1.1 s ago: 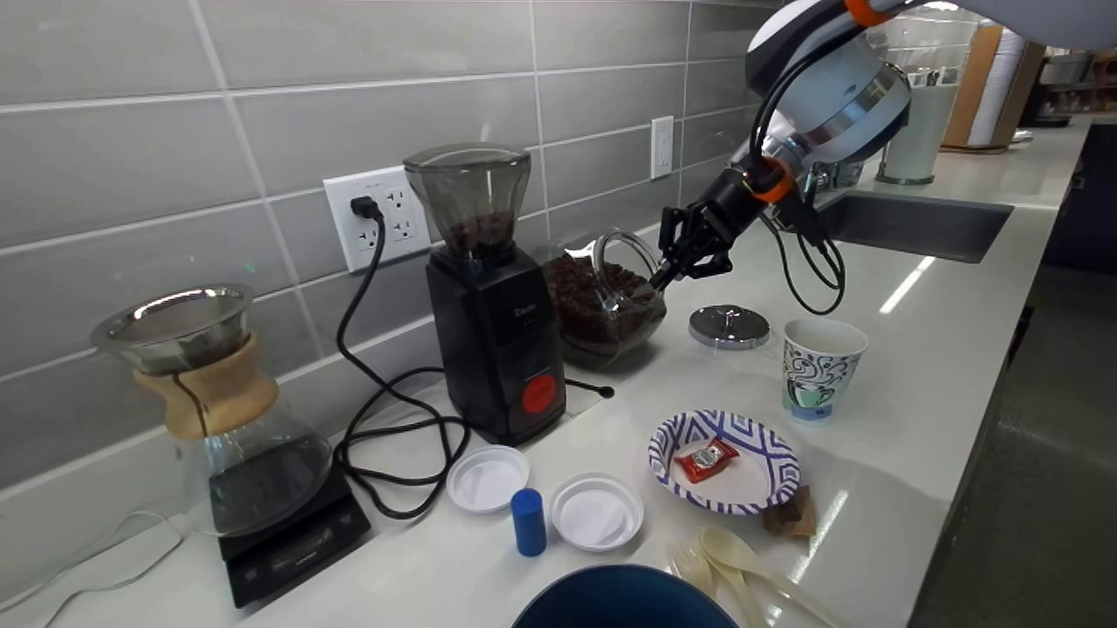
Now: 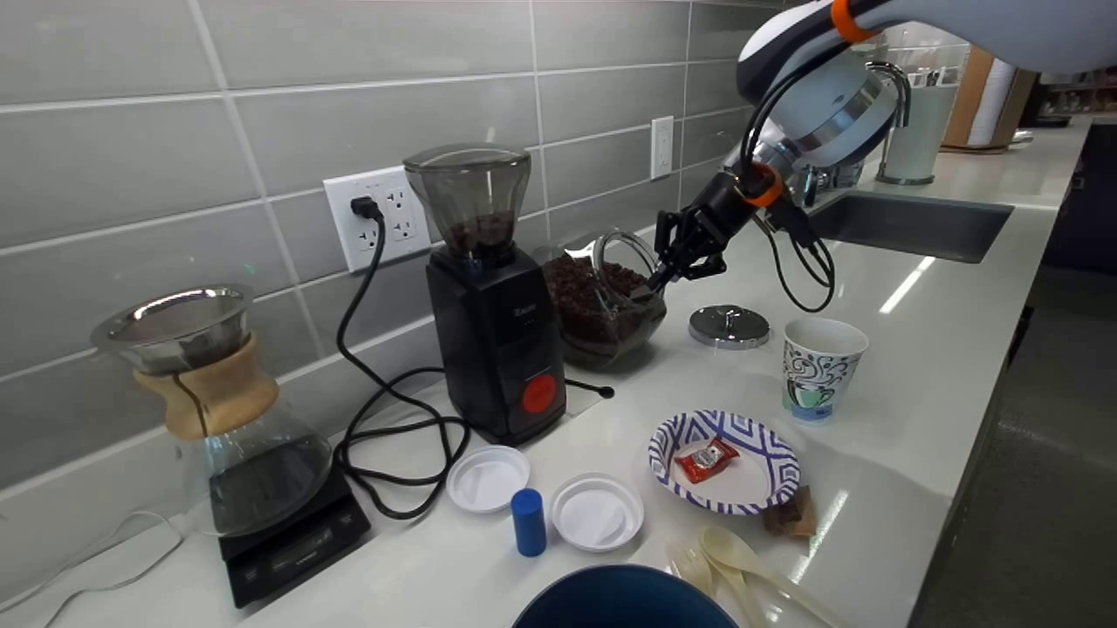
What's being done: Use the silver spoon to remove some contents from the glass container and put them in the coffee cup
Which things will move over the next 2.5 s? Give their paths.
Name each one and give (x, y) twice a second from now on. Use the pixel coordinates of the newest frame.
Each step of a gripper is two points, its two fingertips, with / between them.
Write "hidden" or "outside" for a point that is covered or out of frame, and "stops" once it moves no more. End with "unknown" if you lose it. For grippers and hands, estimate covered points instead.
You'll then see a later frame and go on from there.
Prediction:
gripper: (652, 290)/(650, 289) (653, 290)/(641, 280) (659, 282)/(627, 252) (731, 275)/(684, 244) (843, 238)/(786, 228) (916, 164)/(842, 179)

